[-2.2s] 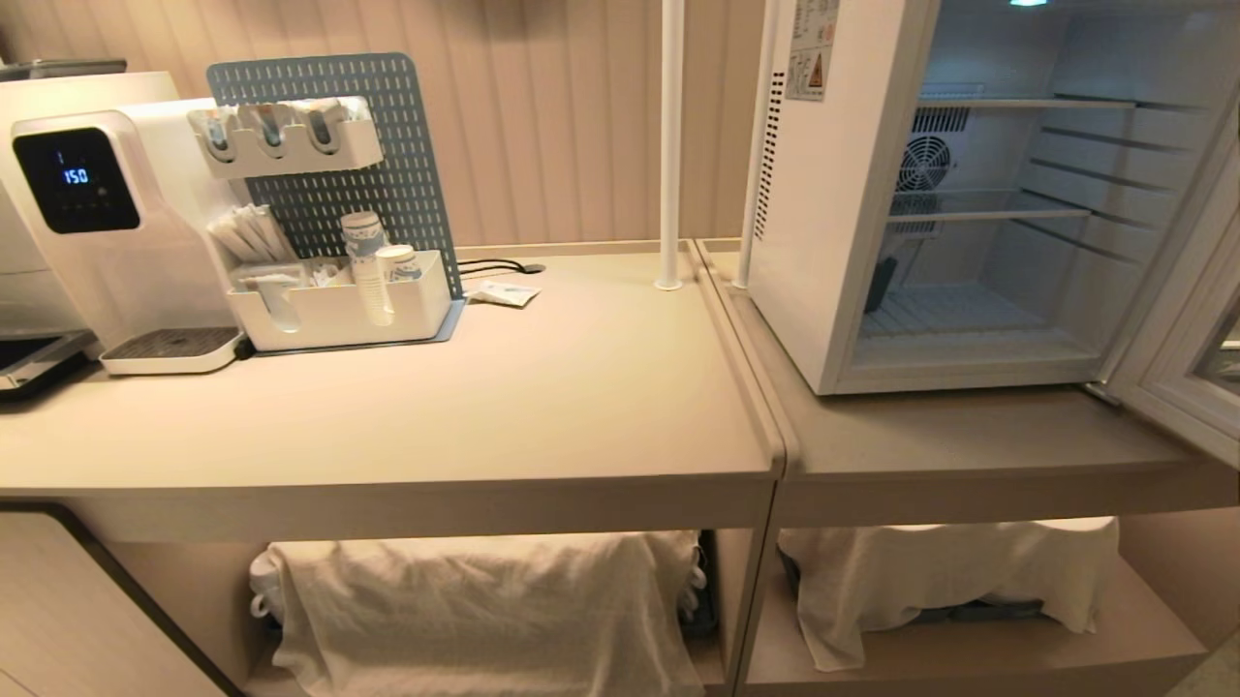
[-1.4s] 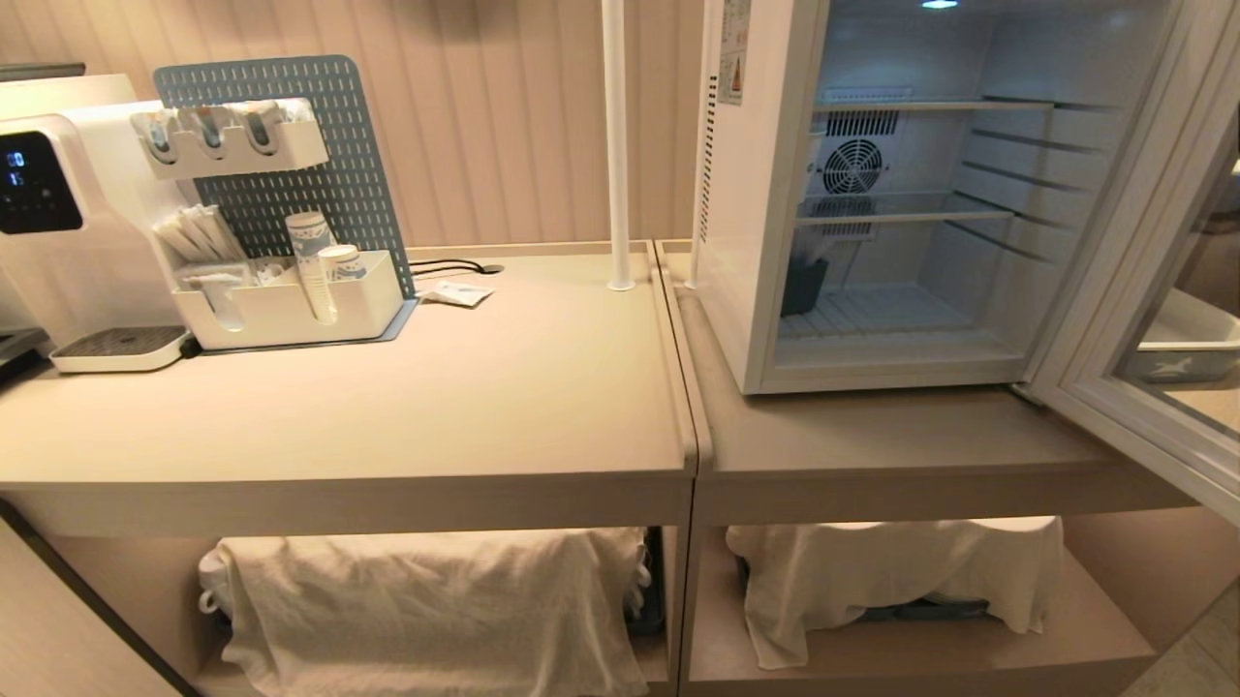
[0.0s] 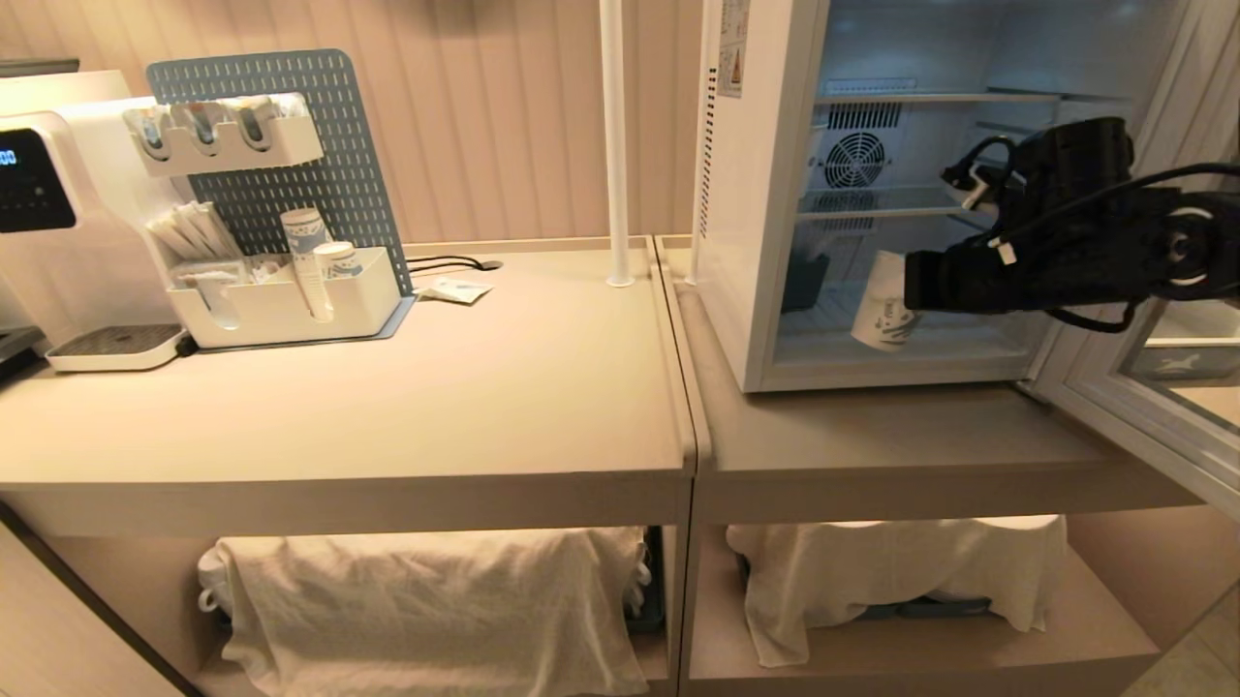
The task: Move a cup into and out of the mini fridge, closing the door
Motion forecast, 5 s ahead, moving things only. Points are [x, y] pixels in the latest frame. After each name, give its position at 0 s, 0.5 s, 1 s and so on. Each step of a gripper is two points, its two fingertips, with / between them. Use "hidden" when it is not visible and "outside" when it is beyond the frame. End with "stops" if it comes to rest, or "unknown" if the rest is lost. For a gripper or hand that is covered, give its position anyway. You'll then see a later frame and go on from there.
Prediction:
robot's right gripper: [864, 292]/[891, 293] [870, 276]/[897, 273] [871, 287]/[898, 283] [861, 286]/[886, 282] [852, 293]/[877, 289] [843, 295]/[875, 290] [835, 298]/[888, 287] [857, 287]/[899, 277] [918, 299]/[920, 298] [1122, 391]/[1125, 391] outside

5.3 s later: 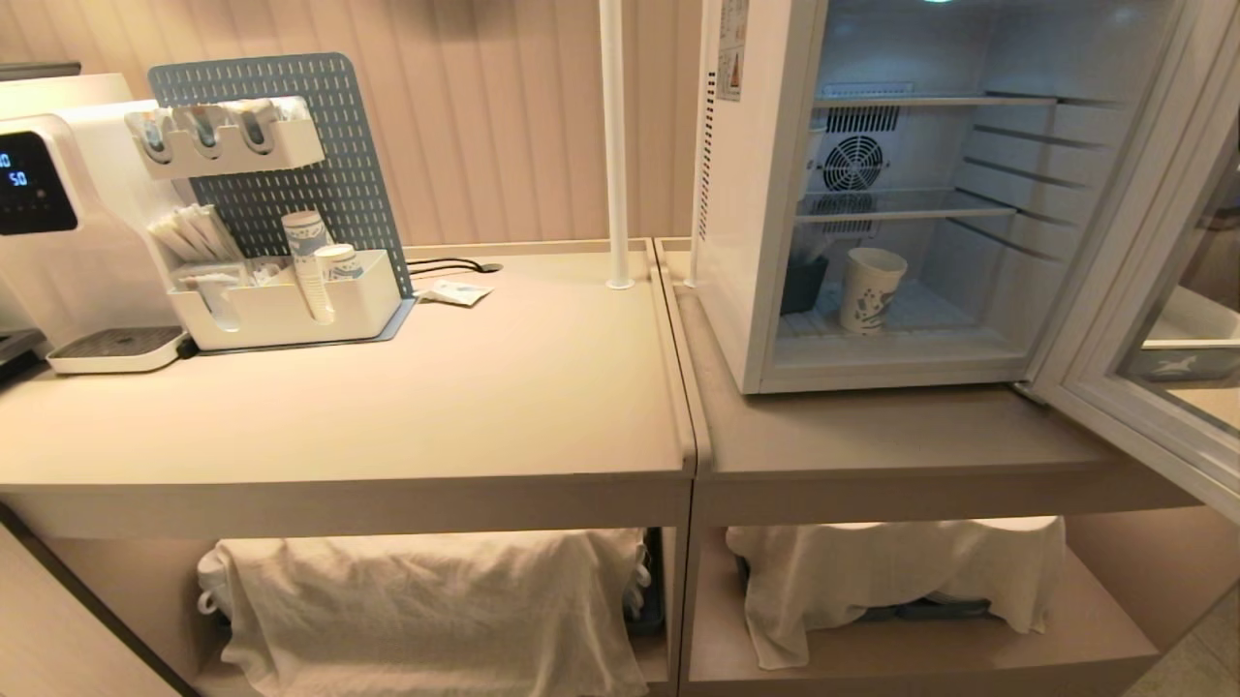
white patterned paper cup: [872, 288] [872, 288] [872, 288] [872, 288] [872, 288] [872, 288] [872, 288] [861, 282] [843, 268] [814, 261] [757, 262]
white-framed glass fridge door: [1184, 252] [1184, 252] [1184, 252] [1184, 252] [1184, 252] [1184, 252] [1184, 252] [1176, 244] [1158, 231] [1136, 226] [1104, 230]

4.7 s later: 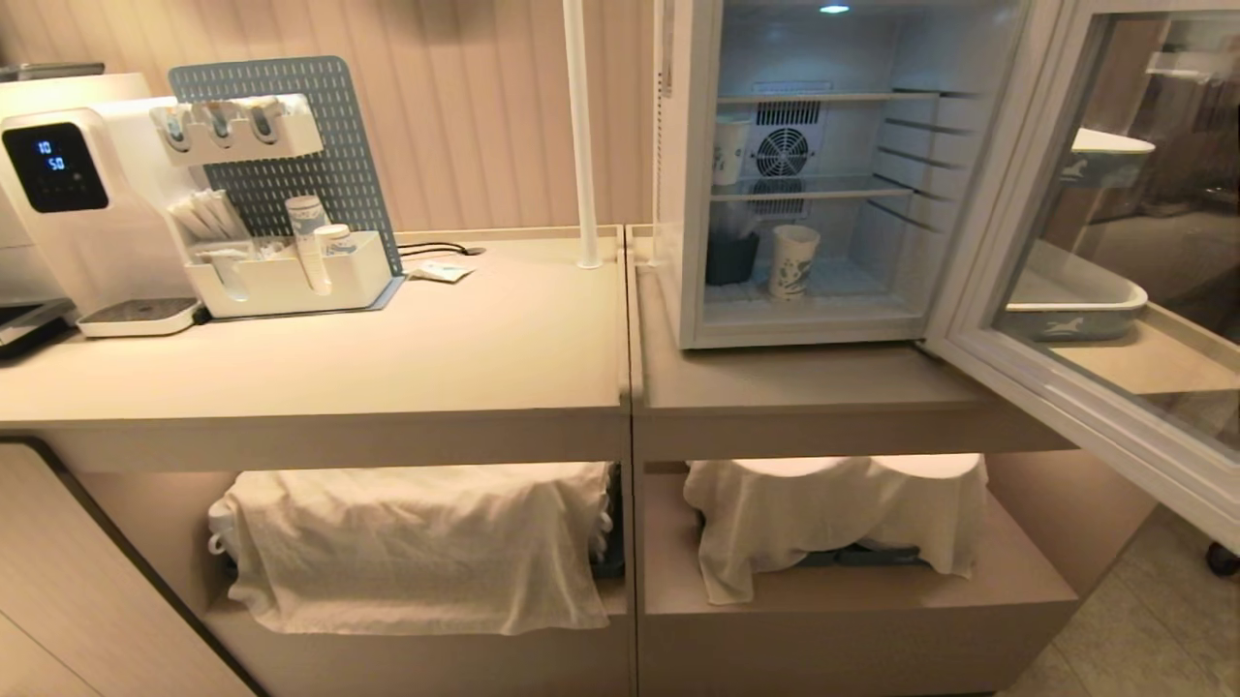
white patterned paper cup: [792, 261] [726, 263] [663, 265] [613, 267] stops
white-framed glass fridge door: [1124, 227] [1085, 233] [1033, 236] [963, 236] [957, 236] [957, 236] [957, 236] [957, 236] [932, 238] [724, 244] [630, 221]
robot's right gripper: outside outside outside [1026, 563]/outside outside outside [1232, 202]/[1236, 203] [1105, 237]/[1108, 237] [950, 258]/[953, 259] [763, 245]/[766, 246] [739, 229]/[741, 231]

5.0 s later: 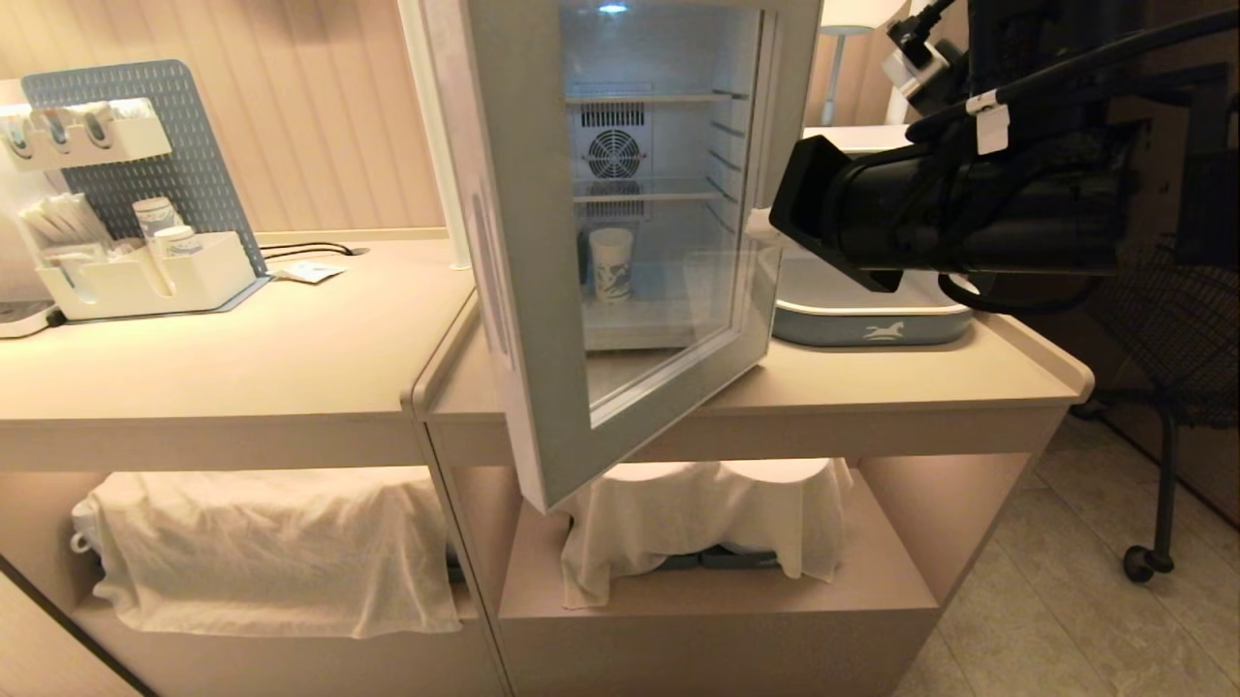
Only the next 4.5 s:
white-framed glass fridge door: [630, 221] [610, 203] [607, 195] [612, 178] stops
robot's right gripper: [739, 229]/[741, 231] [699, 210]/[702, 211] [668, 211]/[670, 213] [659, 238]/[661, 239] [711, 288]/[713, 288] [1040, 355]/[1042, 354] outside outside outside outside

